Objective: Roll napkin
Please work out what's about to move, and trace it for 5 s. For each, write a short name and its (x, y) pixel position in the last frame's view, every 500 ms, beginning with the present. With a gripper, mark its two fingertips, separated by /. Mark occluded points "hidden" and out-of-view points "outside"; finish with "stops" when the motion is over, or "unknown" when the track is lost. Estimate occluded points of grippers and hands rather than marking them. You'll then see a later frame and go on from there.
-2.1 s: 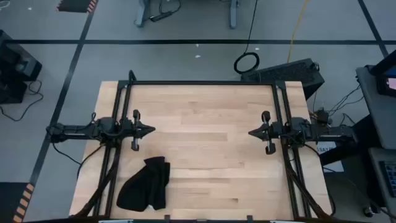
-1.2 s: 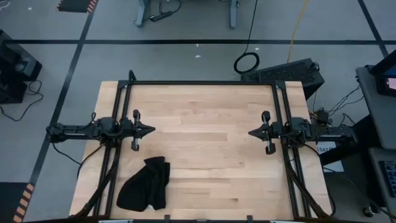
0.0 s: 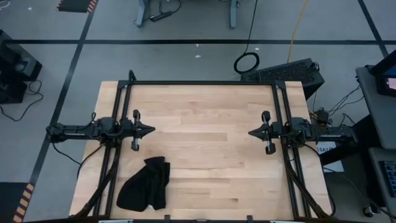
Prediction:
black cloth napkin: (146, 185) (146, 185) (146, 185) (146, 185) (146, 185) (146, 185) (146, 185) (146, 185) (146, 185) (146, 185) (151, 178)
robot's left gripper: (156, 129)/(156, 130) (156, 129)/(156, 130) (156, 129)/(156, 130) (155, 128)/(155, 129) (155, 125)/(155, 126) (155, 124)/(155, 125) (146, 112)/(146, 113) (160, 128)/(160, 129) (161, 146)/(161, 147) (162, 141)/(162, 142) (163, 137)/(163, 138)
robot's right gripper: (248, 133)/(248, 133) (248, 133)/(248, 133) (248, 133)/(248, 133) (252, 126)/(252, 126) (252, 111)/(252, 111) (230, 124)/(230, 124) (217, 140)/(217, 140) (202, 152)/(202, 152) (176, 161)/(176, 159) (169, 168)/(169, 161) (174, 160)/(174, 160)

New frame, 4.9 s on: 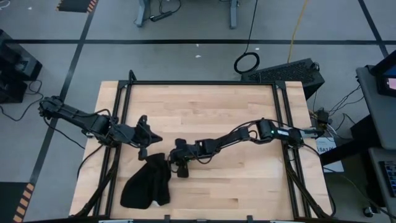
black cloth napkin: (148, 181) (163, 165) (183, 139) (186, 138) (189, 138) (190, 138) (185, 140) (177, 146) (177, 146) (179, 146) (181, 145)
robot's left gripper: (163, 138)/(163, 139) (170, 140)/(170, 141) (177, 131)/(177, 132) (179, 119)/(181, 127) (191, 118)/(196, 131) (192, 123)/(192, 124) (184, 129)/(184, 129) (180, 135)/(180, 135) (182, 126)/(182, 126) (184, 129)/(184, 129) (184, 136)/(184, 138)
robot's right gripper: (171, 162)/(171, 162) (182, 147)/(182, 147) (194, 123)/(194, 123) (200, 120)/(200, 120) (196, 121)/(196, 121) (200, 126)/(200, 126) (209, 141)/(211, 136) (197, 149)/(201, 139) (191, 148)/(195, 136) (187, 136)/(188, 135) (204, 140)/(204, 140)

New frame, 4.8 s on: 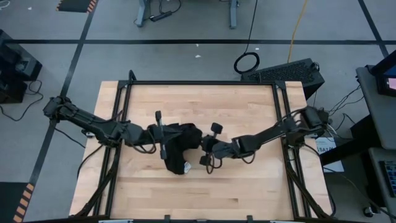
black cloth napkin: (180, 146) (182, 145) (185, 144) (187, 144) (187, 144) (186, 144) (185, 144) (184, 144) (184, 143) (188, 130) (194, 109)
robot's left gripper: (184, 131)/(184, 132) (182, 143)/(183, 151) (175, 142)/(177, 152) (179, 149)/(179, 158) (183, 147)/(183, 150) (176, 132)/(176, 133) (165, 123)/(165, 123) (166, 123)/(166, 123) (166, 123)/(166, 123) (168, 110)/(168, 110) (159, 69)/(159, 69)
robot's right gripper: (196, 140)/(196, 139) (211, 137)/(211, 137) (215, 137)/(215, 137) (215, 136)/(215, 136) (215, 136)/(215, 136) (210, 143)/(211, 140) (211, 154)/(214, 146) (196, 154)/(200, 145) (194, 145)/(195, 143) (212, 123)/(212, 123) (238, 73)/(238, 73)

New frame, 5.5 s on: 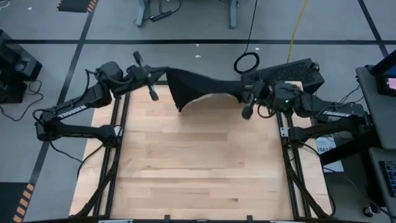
black cloth napkin: (200, 87) (206, 110) (209, 125) (207, 135) (207, 139) (207, 141) (210, 146) stops
robot's left gripper: (169, 68)/(169, 68) (168, 116)/(168, 116) (163, 138)/(163, 138) (162, 151)/(162, 151) (161, 153)/(161, 153) (161, 153)/(161, 153) (160, 155)/(160, 155) (160, 155)/(160, 155) (161, 155)/(161, 155) (161, 152)/(161, 153) (165, 140)/(165, 140)
robot's right gripper: (235, 90)/(235, 90) (232, 129)/(232, 129) (233, 155)/(233, 155) (238, 175)/(239, 168) (239, 190)/(240, 183) (238, 186)/(238, 182) (239, 194)/(239, 193) (235, 202)/(235, 195) (235, 202)/(235, 195) (234, 200)/(234, 196) (234, 196)/(234, 196)

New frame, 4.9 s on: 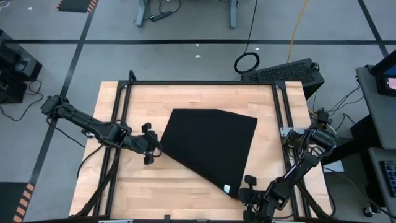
black cloth napkin: (212, 147) (212, 146) (211, 143) (213, 157) (217, 147) (218, 113) (215, 107) (211, 104) (208, 106) (213, 93) (207, 111)
robot's left gripper: (164, 143)/(164, 143) (166, 139)/(166, 139) (165, 136)/(165, 136) (160, 155)/(160, 155) (173, 126)/(173, 126) (169, 61)/(169, 61) (180, 69)/(180, 69) (182, 90)/(182, 90) (182, 45)/(182, 45) (180, 43)/(180, 43) (162, 121)/(162, 121)
robot's right gripper: (235, 198)/(235, 198) (233, 196)/(233, 196) (230, 192)/(230, 192) (228, 213)/(229, 213) (244, 174)/(244, 174) (272, 88)/(272, 88) (274, 81)/(274, 81) (251, 114)/(251, 114) (252, 104)/(252, 104) (259, 83)/(259, 83) (246, 135)/(246, 135)

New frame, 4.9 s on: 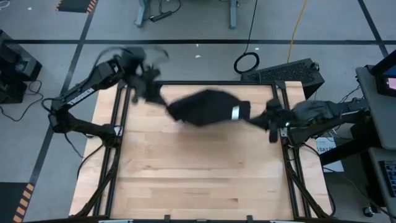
black cloth napkin: (207, 108) (207, 125) (208, 141) (208, 158) (208, 158) (208, 158) (207, 156) (205, 151) (208, 146) stops
robot's left gripper: (167, 109)/(167, 109) (172, 144)/(172, 144) (161, 167)/(161, 168) (175, 142)/(176, 151) (181, 132)/(183, 138) (182, 128)/(182, 128) (172, 132)/(176, 135) (174, 133)/(174, 133) (186, 131)/(187, 132) (187, 137)/(192, 144) (175, 134)/(182, 138)
robot's right gripper: (246, 124)/(246, 124) (252, 159)/(252, 159) (252, 167)/(252, 167) (250, 173)/(250, 173) (249, 172)/(249, 172) (246, 168)/(246, 168) (246, 168)/(246, 168) (245, 167)/(245, 167) (244, 164)/(244, 164) stops

